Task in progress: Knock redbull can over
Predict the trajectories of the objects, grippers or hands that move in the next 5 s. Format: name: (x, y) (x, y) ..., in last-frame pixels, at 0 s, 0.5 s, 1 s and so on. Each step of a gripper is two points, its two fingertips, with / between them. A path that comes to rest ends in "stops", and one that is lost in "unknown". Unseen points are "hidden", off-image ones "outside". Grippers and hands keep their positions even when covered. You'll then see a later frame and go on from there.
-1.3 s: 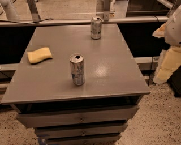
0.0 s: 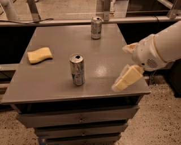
slim silver and blue Red Bull can: (77, 70) (77, 70) (77, 70) (77, 70) (76, 71) (83, 68) (94, 56) (99, 44) (98, 40) (90, 54) (90, 58)
robot gripper with yellow fingers: (113, 89)/(123, 49) (94, 88)/(108, 53) (76, 87)/(93, 56) (63, 82)/(80, 56) (62, 73)/(71, 60) (72, 68)/(79, 59) (84, 57)/(90, 50) (90, 48)/(92, 39) (90, 48)/(91, 38) (85, 63)/(86, 52) (87, 67)/(87, 57)

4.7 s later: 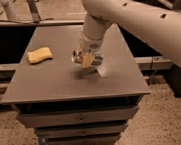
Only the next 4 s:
slim silver and blue Red Bull can: (87, 58) (92, 57) (96, 57) (99, 56) stops
robot gripper with yellow fingers: (84, 67)/(84, 57) (88, 67)/(88, 57) (93, 66)/(92, 56) (98, 66)/(95, 54) (101, 67)/(98, 48) (104, 65)/(100, 44) (114, 65)/(112, 41) (129, 64)/(128, 38) (144, 65)/(144, 36)

